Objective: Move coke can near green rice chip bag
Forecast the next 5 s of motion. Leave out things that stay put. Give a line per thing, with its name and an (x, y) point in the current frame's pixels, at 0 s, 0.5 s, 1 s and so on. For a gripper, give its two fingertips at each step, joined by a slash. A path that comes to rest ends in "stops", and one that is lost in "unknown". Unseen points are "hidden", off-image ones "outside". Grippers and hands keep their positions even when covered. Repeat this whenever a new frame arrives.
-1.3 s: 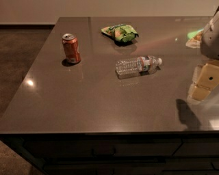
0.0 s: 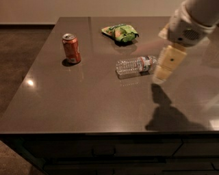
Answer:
red coke can: (71, 49) (71, 49) (71, 49) (71, 49) (71, 49) (71, 49) (71, 49) (71, 49) (72, 48) (76, 45) (87, 41)
robot gripper: (157, 82)/(159, 35) (133, 70)/(143, 30) (112, 62)/(127, 27) (96, 57)/(112, 27) (80, 54)/(98, 27) (69, 55)/(87, 30) (64, 55)/(81, 32) (62, 55)/(78, 35) (63, 52)/(76, 38) (68, 48)/(78, 39) (79, 44)/(89, 35)

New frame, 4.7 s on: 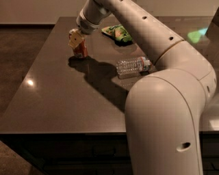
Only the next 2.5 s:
red coke can: (78, 44) (91, 41) (102, 40) (111, 39) (119, 39) (121, 40)
robot gripper: (71, 46)/(81, 38) (83, 44)/(93, 35) (95, 42)/(104, 34) (104, 41)/(113, 34) (112, 41)/(120, 34) (114, 42)/(123, 35)

